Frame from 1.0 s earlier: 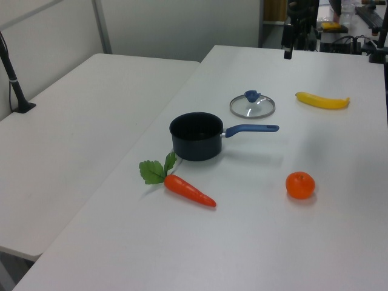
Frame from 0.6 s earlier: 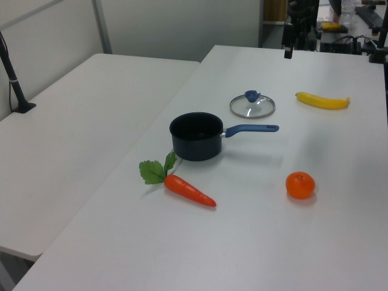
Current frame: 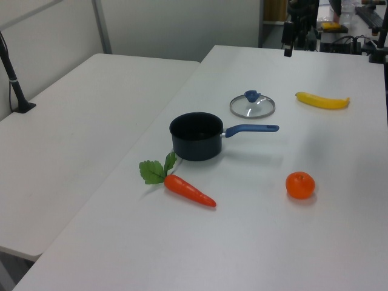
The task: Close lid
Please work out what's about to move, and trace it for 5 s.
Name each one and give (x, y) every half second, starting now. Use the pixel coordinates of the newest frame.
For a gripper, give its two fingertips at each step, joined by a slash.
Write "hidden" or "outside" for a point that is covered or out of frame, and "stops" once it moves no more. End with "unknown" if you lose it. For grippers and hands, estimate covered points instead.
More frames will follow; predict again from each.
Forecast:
glass lid with blue knob: (252, 105) (252, 105) (252, 105) (252, 105) (252, 105) (252, 105) (253, 105) (253, 104) (255, 91) (252, 78) (236, 87)
gripper: (300, 48)/(288, 56) (300, 47)/(288, 56) (294, 45)/(282, 54) (273, 59)/(259, 67) (259, 76)/(246, 83) (258, 86)/(243, 92) (261, 96)/(248, 101) (260, 95)/(249, 100) (258, 85)/(248, 89) (263, 64)/(252, 67) (242, 77)/(232, 82)

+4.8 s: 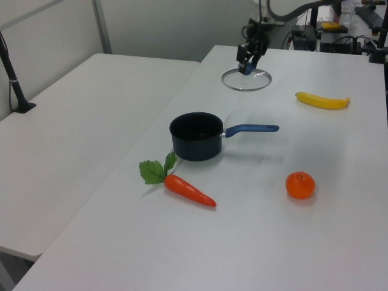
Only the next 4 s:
glass lid with blue knob: (246, 79) (225, 96) (211, 107) (200, 116) (198, 120) (199, 123) (197, 124) stops
gripper: (253, 68)/(242, 73) (230, 85)/(221, 91) (214, 99)/(205, 106) (205, 101)/(196, 108) (204, 109)/(195, 116) (202, 111)/(193, 119) (201, 112)/(191, 119) (199, 113)/(189, 120) (203, 102)/(188, 110)

